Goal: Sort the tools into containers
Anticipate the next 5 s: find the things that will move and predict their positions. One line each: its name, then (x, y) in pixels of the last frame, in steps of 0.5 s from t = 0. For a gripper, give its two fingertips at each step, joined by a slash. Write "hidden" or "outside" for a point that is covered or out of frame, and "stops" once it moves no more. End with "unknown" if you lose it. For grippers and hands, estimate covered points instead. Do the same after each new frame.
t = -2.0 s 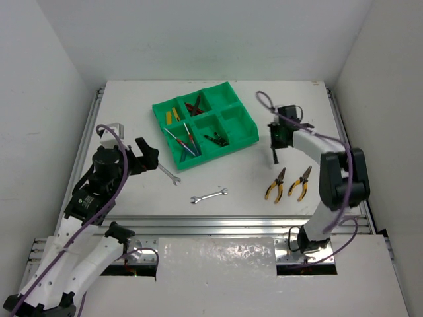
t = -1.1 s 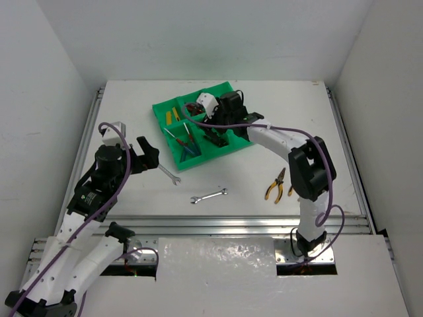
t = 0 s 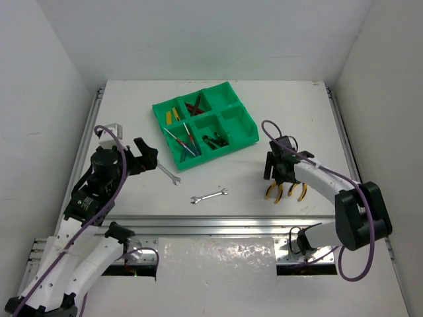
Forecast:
yellow-handled pliers: (276, 186) (276, 186) (274, 186) (270, 185) (261, 176) (256, 172) (254, 170) (243, 145) (225, 86) (216, 92) (222, 96)
robot's left gripper: (133, 155)/(156, 150) (134, 154)/(158, 150) (135, 155)/(159, 151) (150, 156)/(170, 153) (217, 179)/(231, 188) (250, 165)/(260, 172) (258, 169)/(259, 170) (246, 154)/(248, 155) (227, 78)/(228, 78) (217, 87)/(218, 87) (216, 85)/(229, 83)
robot's right gripper: (269, 177)/(288, 180) (274, 175)/(286, 179) (276, 174)/(277, 174) (269, 171)/(271, 171) (259, 160)/(261, 161) (254, 158)/(256, 158) (254, 157)/(255, 157) (250, 151)/(271, 152) (257, 154)/(279, 154) (254, 163)/(275, 162) (257, 164)/(280, 164)

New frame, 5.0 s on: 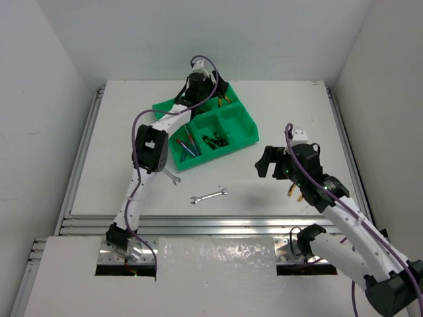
yellow-handled pliers: (301, 184) (301, 184) (301, 184) (301, 183) (298, 182) (280, 173) (274, 165) (267, 158) (262, 145) (230, 74) (221, 78)
robot's left gripper: (216, 85)/(229, 83) (208, 64)/(228, 62) (201, 152)/(219, 153) (203, 152)/(220, 153) (204, 152)/(221, 153) (233, 164)/(247, 171) (249, 167)/(260, 178) (269, 170)/(270, 171) (266, 160)/(267, 161) (234, 82)/(235, 82) (219, 84)/(220, 84)
robot's right gripper: (257, 164)/(278, 164) (284, 171)/(305, 178) (295, 169)/(312, 178) (300, 174)/(306, 177) (300, 173)/(303, 175) (280, 160)/(283, 161) (274, 150)/(277, 150) (267, 149)/(269, 149) (261, 145)/(280, 149) (275, 143)/(298, 146) (272, 149)/(294, 152)

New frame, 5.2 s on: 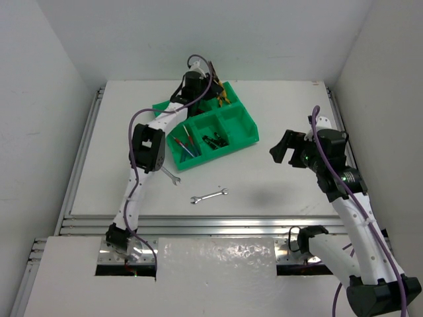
yellow-handled pliers: (217, 81) (221, 95) stops
silver wrench: (210, 196) (210, 196) (210, 196) (210, 196) (209, 196) (210, 196) (215, 198) (227, 184) (238, 148) (239, 123) (238, 131)
robot's left gripper: (222, 88)/(223, 88) (222, 89)/(229, 85) (214, 91)/(231, 85) (154, 128)/(172, 118) (135, 148)/(158, 143) (135, 151)/(158, 148) (134, 151)/(157, 148) (135, 151)/(158, 149) (137, 152)/(160, 149) (134, 158)/(157, 149) (147, 176)/(165, 162)
robot's right gripper: (272, 149)/(293, 152) (270, 150)/(292, 153) (261, 153)/(281, 153) (220, 193)/(230, 177) (209, 201)/(210, 188) (206, 195)/(206, 195) (212, 199)/(212, 199) (221, 187)/(221, 187) (239, 136)/(239, 136) (235, 118)/(241, 115) (233, 122)/(253, 115)

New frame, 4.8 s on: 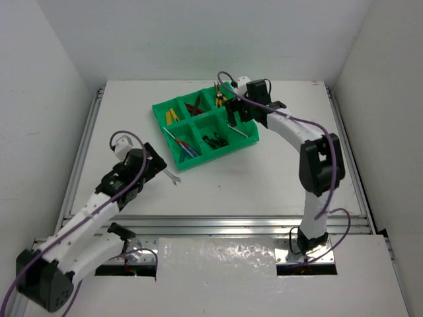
silver wrench: (167, 172) (167, 172) (166, 172) (165, 174) (163, 181) (170, 182) (172, 182) (172, 182) (171, 182) (168, 185) (165, 189)
robot's left gripper: (143, 174)/(162, 160) (154, 166)/(168, 152) (157, 173)/(166, 165) (161, 170)/(162, 169) (152, 185)/(153, 185) (161, 177)/(161, 177) (159, 179)/(176, 168) (162, 186)/(178, 177) (164, 185)/(172, 180) (169, 181)/(169, 180) (164, 182)/(165, 182)
robot's right gripper: (229, 119)/(247, 111) (237, 146)/(257, 141) (236, 151)/(256, 147) (232, 152)/(250, 148) (206, 170)/(219, 163) (181, 184)/(191, 177) (197, 169)/(215, 164) (218, 166)/(239, 162) (217, 170)/(237, 165) (208, 176)/(226, 169) (190, 189)/(202, 183)

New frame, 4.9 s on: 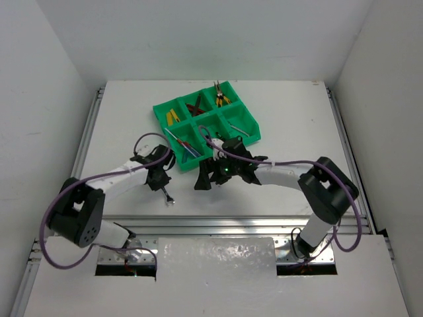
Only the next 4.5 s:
silver wrench: (164, 190) (170, 186) (178, 179) (226, 137) (240, 116) (239, 126) (238, 129) stops
robot's left gripper: (162, 186)/(163, 186) (169, 182)/(170, 182) (174, 177)/(179, 173) (143, 150)/(165, 141) (142, 158)/(165, 154) (140, 158)/(163, 153) (116, 155)/(140, 145) (107, 163)/(131, 151) (109, 160)/(133, 149) (110, 161)/(134, 150)
robot's right gripper: (195, 188)/(209, 181) (176, 192)/(185, 186) (176, 186)/(176, 186) (220, 148)/(220, 148) (244, 118)/(244, 118) (237, 118)/(247, 116) (263, 133)/(286, 128) (278, 165)/(303, 162) (278, 168)/(302, 165) (275, 169)/(298, 166)

